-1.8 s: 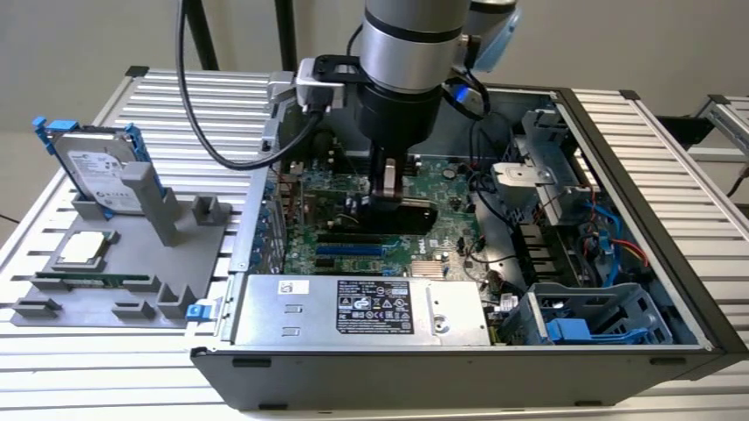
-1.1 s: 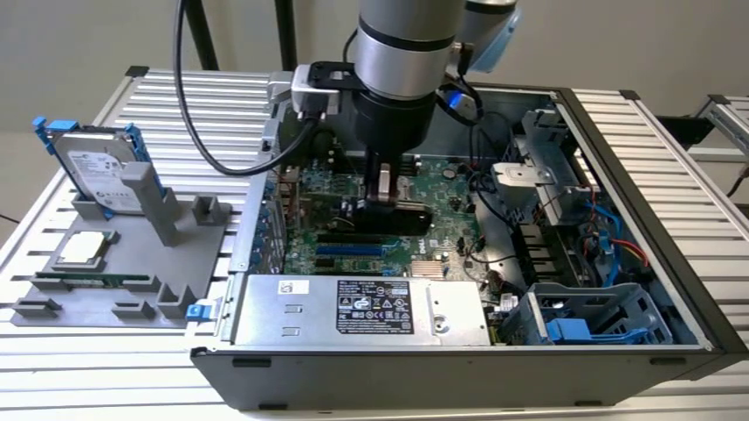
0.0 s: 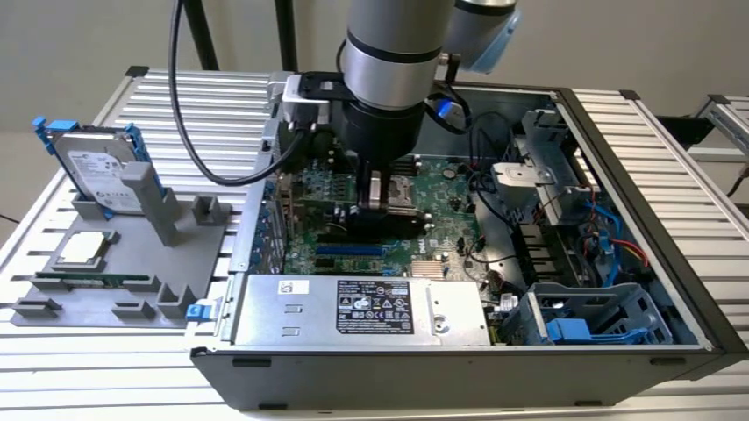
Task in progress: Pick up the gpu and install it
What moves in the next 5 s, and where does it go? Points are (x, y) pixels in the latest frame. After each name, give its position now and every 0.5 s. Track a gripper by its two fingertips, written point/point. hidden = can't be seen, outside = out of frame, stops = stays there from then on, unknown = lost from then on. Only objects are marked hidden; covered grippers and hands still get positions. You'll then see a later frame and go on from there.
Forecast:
black and green graphics card: (356, 220) (355, 221) (355, 221) (355, 221) (352, 222) (350, 224) (348, 226) (346, 228) stops
robot gripper: (372, 219)/(372, 210) (371, 219)/(371, 210) (371, 219)/(371, 210) (371, 219)/(371, 210) (369, 221)/(369, 213) (366, 223)/(366, 215) (363, 226)/(363, 218) (360, 229)/(360, 221) (358, 230)/(358, 222) stops

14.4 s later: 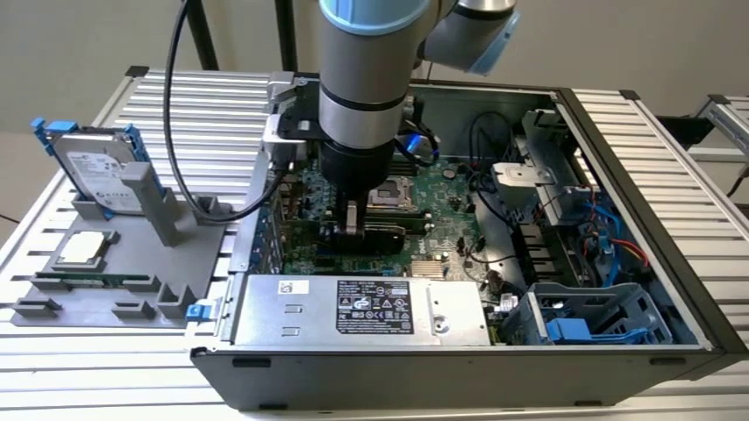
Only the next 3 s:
robot gripper: (351, 242)/(351, 234) (351, 237)/(351, 226) (351, 231)/(352, 219) (351, 225)/(352, 211) (351, 220)/(352, 203) stops

